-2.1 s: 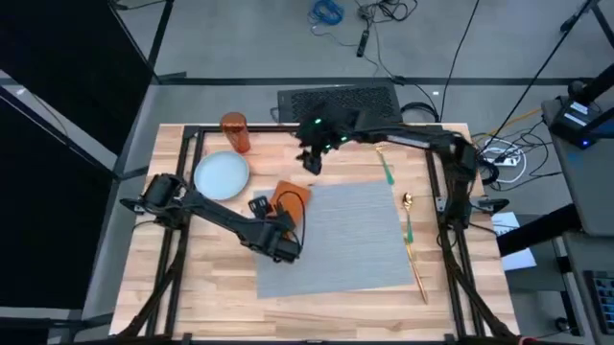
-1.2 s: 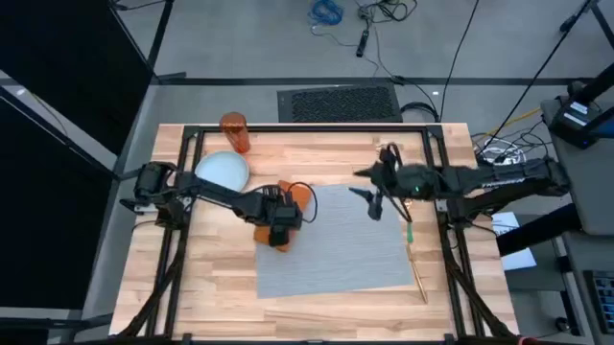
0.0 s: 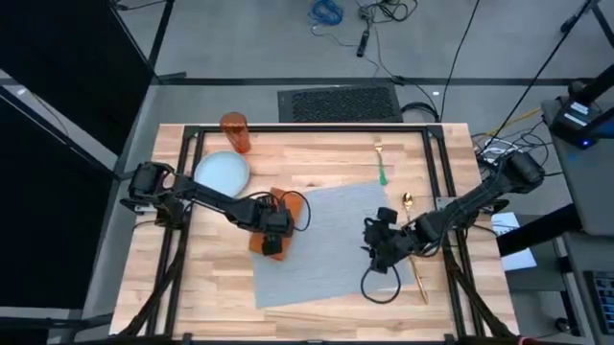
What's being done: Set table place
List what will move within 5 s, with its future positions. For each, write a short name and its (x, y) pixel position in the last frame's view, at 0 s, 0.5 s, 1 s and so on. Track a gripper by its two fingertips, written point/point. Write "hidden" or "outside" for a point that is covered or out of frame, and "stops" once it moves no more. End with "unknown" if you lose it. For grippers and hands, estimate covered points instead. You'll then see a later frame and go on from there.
left gripper: (272, 219)/(272, 224) (272, 219)/(272, 224) (270, 219)/(270, 224) (269, 219)/(269, 224) (268, 219)/(268, 224) (269, 215)/(269, 219) (271, 213)/(271, 218) (274, 211)/(273, 222) (272, 217)/(267, 236) (264, 231)/(258, 250) (256, 234)/(254, 253)
right gripper: (364, 232)/(361, 247) (362, 250)/(361, 264) (369, 248)/(366, 264) (377, 247)/(375, 256) (377, 249)/(376, 254) (374, 257)/(373, 262) (375, 262)/(374, 266) (378, 262)/(377, 267) (368, 251)/(366, 266) (348, 235)/(345, 253) (337, 224)/(334, 242)

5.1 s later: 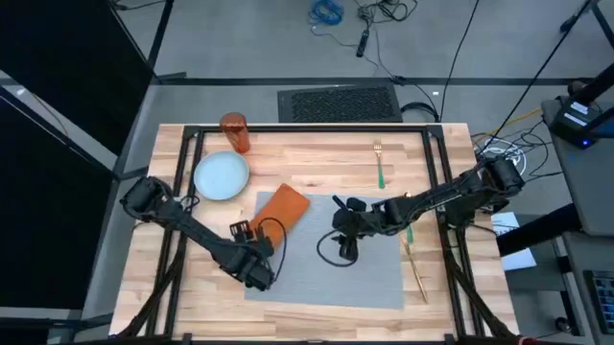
left gripper: (254, 235)/(253, 254) (251, 238)/(253, 255) (249, 240)/(252, 255) (249, 240)/(253, 250) (249, 240)/(253, 244) (252, 238)/(255, 242) (254, 237)/(258, 241) (257, 236)/(261, 240) (260, 235)/(264, 239) (261, 236)/(265, 240) (261, 241)/(265, 245)

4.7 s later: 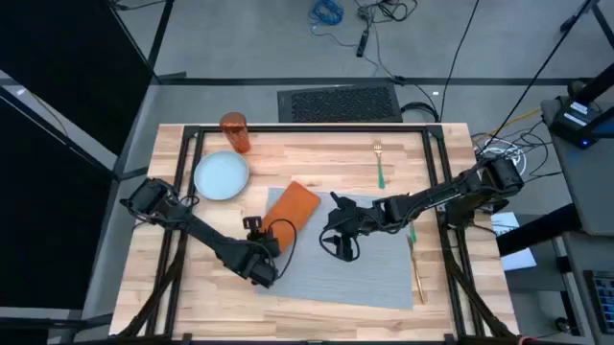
orange folded napkin: (287, 217) (286, 223) (285, 225) (284, 227) (282, 230) (279, 232) (278, 232) (278, 232) (278, 233) (277, 235) (276, 241)
left gripper: (262, 237)/(266, 241) (261, 243)/(265, 247) (261, 244)/(264, 248) (260, 245)/(264, 249) (259, 246)/(263, 249) (258, 246)/(262, 250) (259, 246)/(262, 250) (259, 246)/(263, 250) (261, 246)/(264, 250) (262, 249)/(266, 252) (261, 256)/(265, 260)
right gripper: (327, 222)/(322, 241) (333, 222)/(329, 241) (325, 220)/(321, 238) (317, 218)/(314, 235) (310, 218)/(307, 234) (303, 220)/(301, 235) (300, 221)/(298, 234) (297, 221)/(296, 233) (297, 225)/(296, 235) (294, 222)/(293, 231) (293, 220)/(292, 230)

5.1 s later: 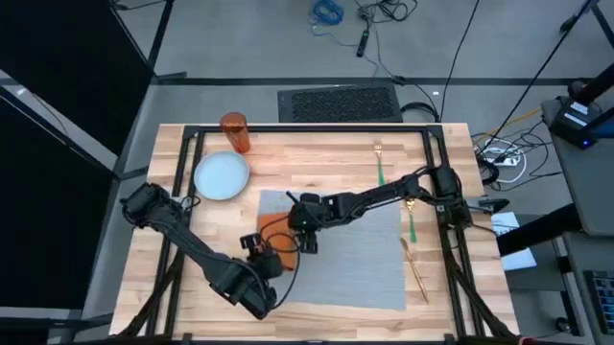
orange folded napkin: (275, 242) (276, 247) (276, 248) (276, 249) (277, 251) (279, 254) (282, 255) stops
left gripper: (261, 258)/(265, 262) (261, 262)/(265, 265) (261, 263)/(265, 267) (262, 263)/(267, 269) (263, 263)/(272, 273) (264, 265)/(273, 275) (266, 265)/(276, 275) (270, 257)/(281, 268) (271, 231)/(282, 244) (270, 195)/(280, 210) (272, 180)/(281, 196)
right gripper: (293, 220)/(292, 230) (296, 222)/(295, 233) (298, 226)/(298, 239) (300, 236)/(300, 250) (302, 251)/(305, 264) (305, 256)/(308, 270) (308, 255)/(311, 269) (312, 247)/(315, 263) (319, 224)/(321, 241) (325, 188)/(326, 205) (328, 171)/(328, 189)

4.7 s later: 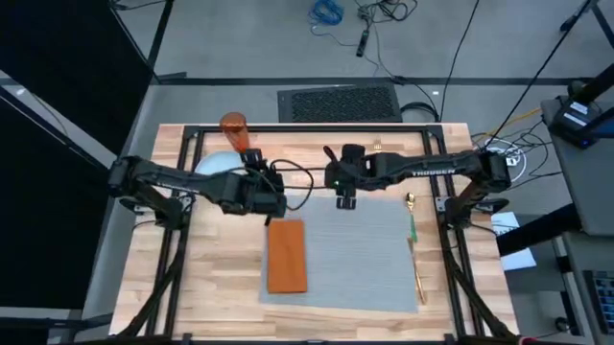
left gripper: (270, 179)/(278, 196) (274, 181)/(283, 196) (278, 182)/(287, 197) (279, 184)/(288, 198) (271, 182)/(281, 198) (263, 174)/(275, 192) (290, 176)/(291, 194) (304, 173)/(302, 192) (300, 181)/(297, 199) (291, 195)/(289, 215) (282, 210)/(280, 232)
right gripper: (327, 172)/(327, 190) (329, 170)/(329, 189) (330, 169)/(330, 187) (331, 166)/(331, 184) (325, 163)/(324, 182) (320, 160)/(318, 180) (312, 162)/(310, 183) (298, 176)/(300, 195) (295, 176)/(297, 195) (295, 172)/(296, 191) (295, 168)/(296, 187)

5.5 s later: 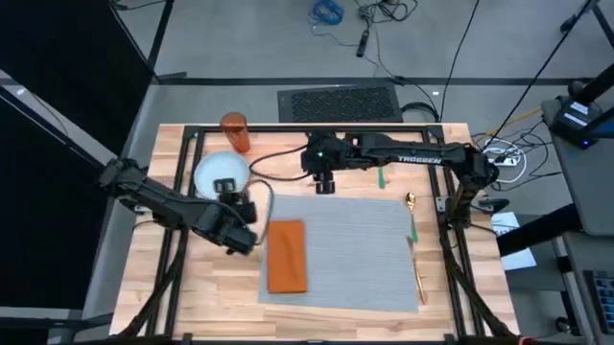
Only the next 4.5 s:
light blue plate: (221, 175) (221, 175) (221, 175) (221, 175) (221, 175) (221, 175) (221, 174) (225, 170) (229, 171) (233, 174)
left gripper: (246, 195)/(254, 216) (219, 186)/(238, 201) (240, 183)/(256, 202) (248, 181)/(259, 202) (244, 181)/(254, 199) (241, 183)/(250, 197) (239, 185)/(247, 195) (240, 186)/(245, 191) (242, 190)/(246, 193) (246, 195)/(249, 198)
right gripper: (306, 165)/(308, 185) (318, 149)/(318, 167) (324, 151)/(324, 167) (328, 152)/(328, 168) (340, 152)/(339, 169) (349, 147)/(348, 164) (356, 144)/(355, 160) (357, 149)/(356, 166) (368, 147)/(368, 164) (384, 143)/(383, 160)

